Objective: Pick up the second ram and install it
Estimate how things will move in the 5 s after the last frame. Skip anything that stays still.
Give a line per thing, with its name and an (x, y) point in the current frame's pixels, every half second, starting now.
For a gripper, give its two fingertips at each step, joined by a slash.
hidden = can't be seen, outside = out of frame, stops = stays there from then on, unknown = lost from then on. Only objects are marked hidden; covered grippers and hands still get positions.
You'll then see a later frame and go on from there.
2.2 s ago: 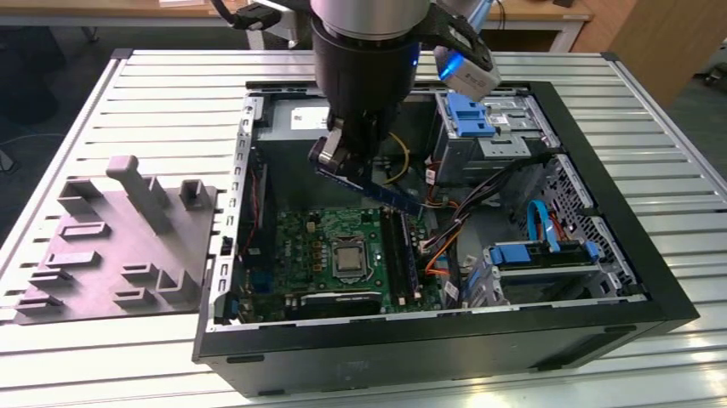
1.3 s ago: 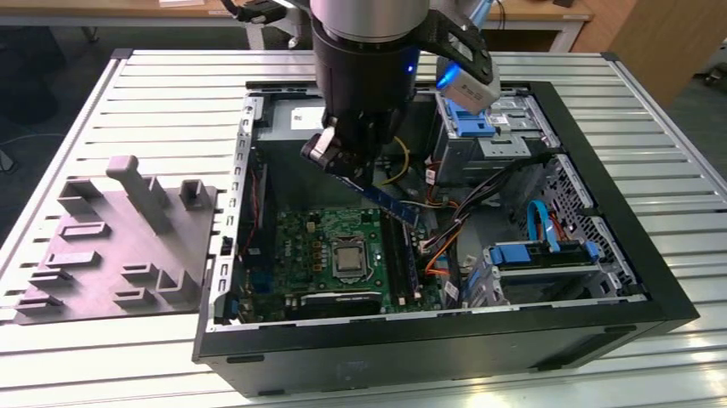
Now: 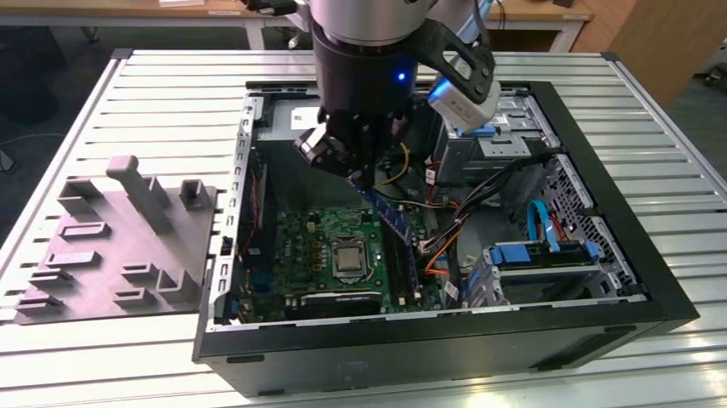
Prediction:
gripper: (364, 189)/(363, 190) (365, 190)/(364, 191) (366, 191)/(365, 192) (367, 192)/(366, 193) (368, 193)/(366, 194) (368, 195)/(367, 195) (369, 196)/(367, 196) (369, 196)/(367, 196) (373, 198)/(372, 198) (379, 200)/(378, 200) (380, 204)/(379, 204)

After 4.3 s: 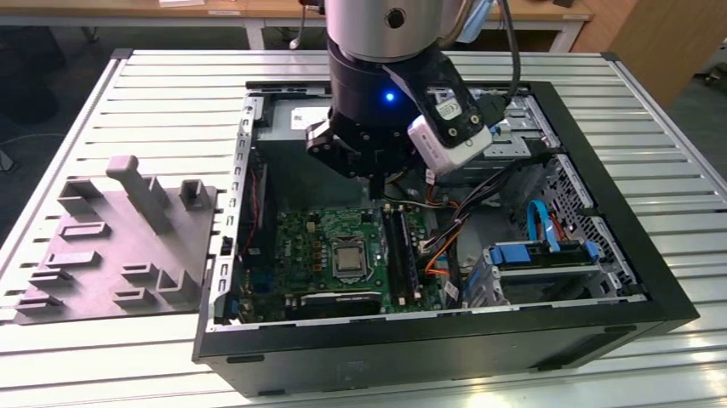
blue RAM stick: (375, 196) (376, 200) (377, 204) (377, 208) (377, 211) (378, 214) (380, 218) (381, 221) (383, 225) stops
gripper: (377, 198)/(376, 199) (380, 202)/(379, 202) (380, 207)/(378, 207) (379, 210)/(378, 210) (379, 213)/(378, 213) (379, 215)/(377, 215) (379, 217)/(378, 217) (380, 221)/(379, 221) (384, 223)/(383, 223) stops

